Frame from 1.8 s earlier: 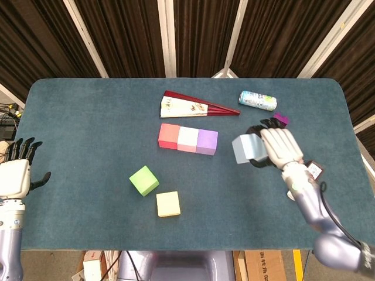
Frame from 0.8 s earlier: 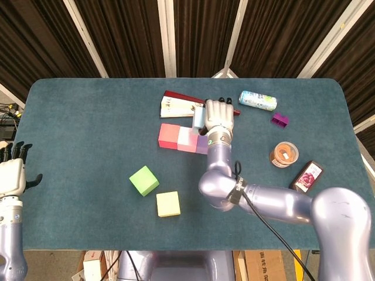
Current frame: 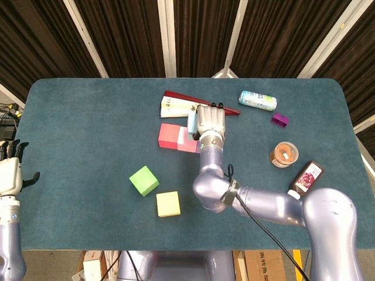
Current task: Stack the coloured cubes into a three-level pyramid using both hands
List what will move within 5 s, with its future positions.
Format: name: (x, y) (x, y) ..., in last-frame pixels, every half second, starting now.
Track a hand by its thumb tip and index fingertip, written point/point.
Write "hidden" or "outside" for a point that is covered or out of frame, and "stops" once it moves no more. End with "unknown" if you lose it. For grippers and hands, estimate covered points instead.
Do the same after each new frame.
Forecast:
right robot hand: (195, 138)/(199, 109) (197, 140)/(202, 113) (195, 143)/(199, 116) stops

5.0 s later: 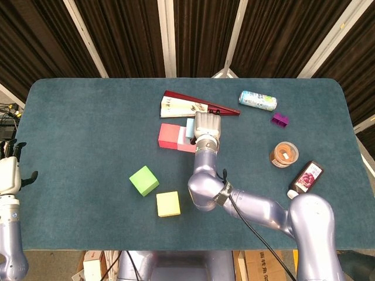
left robot hand: (37, 172)/(26, 143) (37, 172)/(26, 143) (37, 172)/(26, 143) (37, 172)/(26, 143) (37, 172)/(27, 144) (38, 171)/(27, 144) (43, 170)/(32, 140) (59, 173)/(54, 139) (85, 171)/(94, 136) (106, 178)/(127, 146) (125, 184)/(152, 157)
right robot hand: (192, 143)/(197, 116) (192, 143)/(197, 116) (191, 144)/(196, 115) (190, 145)/(195, 112) (190, 151)/(193, 115) (184, 139)/(188, 99) (232, 148)/(240, 104) (279, 186)/(292, 142) (298, 201)/(315, 163) (301, 203)/(320, 166) (300, 204)/(320, 169)

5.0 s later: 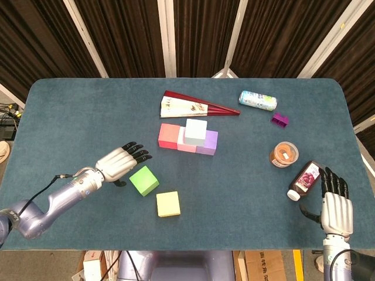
green cube: (144, 181) (144, 181) (144, 181) (145, 181) (145, 183) (144, 176) (147, 151) (164, 131) (163, 126) (167, 125) (171, 128)
left robot hand: (125, 184)/(152, 157) (130, 187)/(154, 163) (136, 187)/(157, 167) (138, 189)/(156, 172) (137, 191)/(154, 173) (135, 183)/(152, 165) (139, 161)/(154, 139) (157, 142)/(169, 117) (157, 138)/(168, 111) (161, 136)/(170, 110) (166, 139)/(174, 113)
right robot hand: (300, 204)/(320, 169) (300, 205)/(320, 169) (301, 205)/(322, 169) (302, 205)/(323, 169) (300, 204)/(322, 169) (302, 205)/(323, 169) (304, 204)/(326, 169) (306, 204)/(330, 168) (309, 203)/(334, 168) stops

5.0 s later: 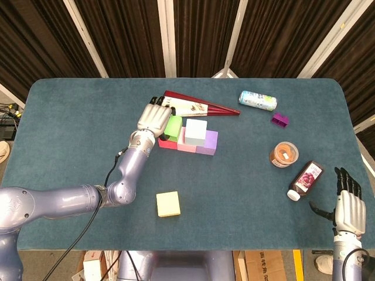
left robot hand: (166, 139)/(174, 113) (172, 140)/(179, 115) (173, 140)/(180, 115) (173, 140)/(180, 115) (172, 140)/(179, 114) (173, 140)/(180, 115) (174, 140)/(181, 113) (174, 140)/(182, 109) (170, 138)/(179, 101) (151, 130)/(161, 95) (89, 150)/(94, 114)
right robot hand: (310, 202)/(336, 167) (310, 202)/(336, 167) (311, 201)/(337, 167) (311, 201)/(337, 167) (311, 201)/(337, 167) (311, 201)/(337, 167) (311, 201)/(337, 167) (311, 201)/(337, 167) (310, 202)/(336, 167) (304, 203)/(324, 168) (285, 204)/(295, 165)

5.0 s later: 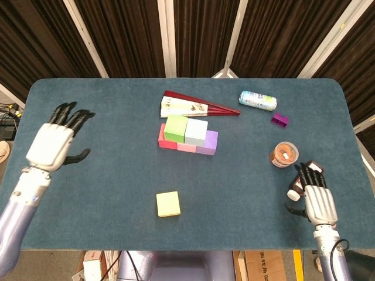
yellow cube: (168, 204) (168, 204) (168, 204) (168, 204) (168, 204) (168, 204) (168, 204) (168, 204) (168, 204) (171, 204) (176, 201)
left robot hand: (89, 150)/(94, 114) (56, 169)/(53, 135) (48, 173)/(40, 140) (47, 171)/(39, 140) (46, 170)/(37, 139) (43, 169)/(32, 137) (39, 167)/(26, 136) (37, 166)/(24, 135) (38, 165)/(26, 136) stops
right robot hand: (285, 204)/(295, 165) (258, 219)/(251, 179) (228, 229)/(214, 190) (211, 226)/(194, 188) (196, 226)/(179, 187) (184, 225)/(169, 187) (179, 224)/(162, 186) (178, 221)/(161, 188) (176, 221)/(160, 190) (176, 218)/(162, 192) (182, 216)/(169, 188)

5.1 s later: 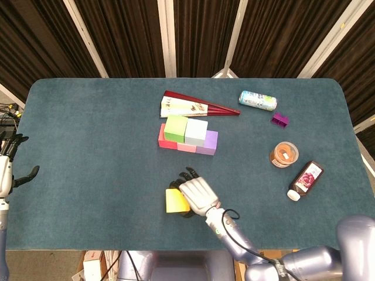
yellow cube: (178, 200) (222, 178) (231, 178) (235, 176) (237, 177) stops
left robot hand: (39, 166)/(28, 138) (34, 173)/(27, 144) (37, 175)/(30, 147) (35, 174)/(27, 146) (38, 175)/(31, 146) (39, 176)/(32, 148) (34, 173)/(25, 145) (32, 171)/(22, 142) (32, 172)/(21, 143) (34, 172)/(24, 143) (34, 172)/(25, 144)
right robot hand: (183, 215)/(171, 187) (227, 194)/(215, 164) (234, 191)/(224, 164) (237, 186)/(227, 161) (238, 187)/(230, 163) (245, 191)/(233, 159) (246, 190)/(236, 154) (239, 199)/(234, 163) (238, 197)/(233, 161) (238, 194)/(232, 163) (237, 192)/(231, 164)

